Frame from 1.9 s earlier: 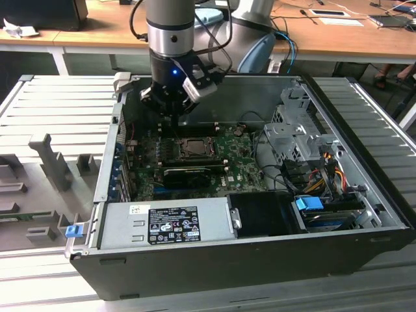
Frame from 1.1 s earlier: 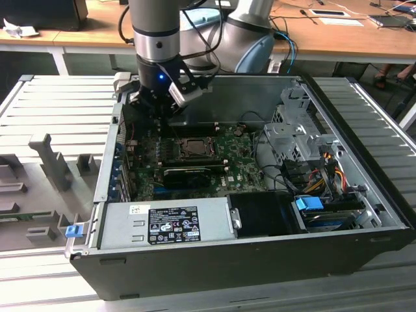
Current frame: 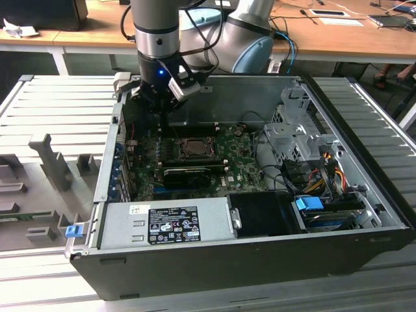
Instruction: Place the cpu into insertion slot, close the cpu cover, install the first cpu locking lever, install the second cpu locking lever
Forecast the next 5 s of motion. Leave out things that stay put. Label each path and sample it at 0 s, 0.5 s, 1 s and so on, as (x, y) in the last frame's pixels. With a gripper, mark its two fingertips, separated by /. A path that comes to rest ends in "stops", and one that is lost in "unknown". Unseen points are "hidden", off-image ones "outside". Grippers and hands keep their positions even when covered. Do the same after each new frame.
metal cpu locking lever: (175, 131) (176, 131) (176, 131) (176, 130) (177, 130) (177, 129) (178, 129) (178, 129) (179, 128) (180, 128) (186, 130)
gripper: (164, 125)/(164, 125) (165, 125)/(165, 125) (166, 125)/(166, 125) (168, 125)/(167, 125) (170, 125)/(169, 125) (171, 125)/(171, 125) (172, 125)/(171, 125) (174, 125)/(173, 125) (175, 125)/(175, 125) (176, 125)/(176, 125) (179, 126)/(179, 126)

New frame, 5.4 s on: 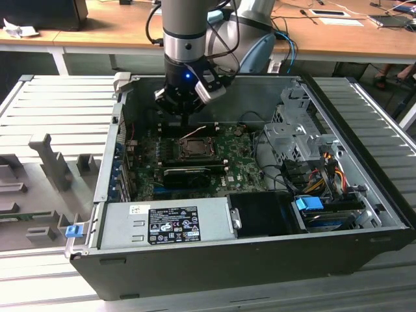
gripper: (185, 126)/(184, 126) (185, 125)/(185, 125) (188, 127)/(188, 127) (191, 129)/(191, 129) (194, 130)/(193, 130) (196, 132)/(196, 132) (198, 133)/(198, 133) (200, 134)/(200, 134) stops

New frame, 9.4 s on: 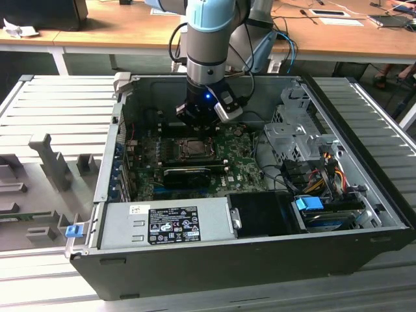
gripper: (201, 137)/(201, 137) (202, 132)/(201, 132) (202, 133)/(201, 133) (202, 133)/(202, 133) (202, 134)/(202, 134) (202, 134)/(202, 134) (203, 127)/(203, 127) (203, 130)/(203, 130) (203, 133)/(203, 133) (203, 137)/(203, 137) (204, 142)/(204, 142)

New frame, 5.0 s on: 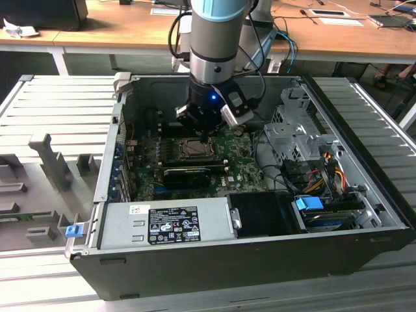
gripper: (204, 142)/(204, 142) (205, 146)/(204, 146) (204, 150)/(204, 150) (195, 152)/(194, 152) (193, 153)/(192, 153) (188, 156)/(188, 156) (185, 156)/(185, 156) (184, 157)/(183, 157) (181, 158)/(181, 158) stops

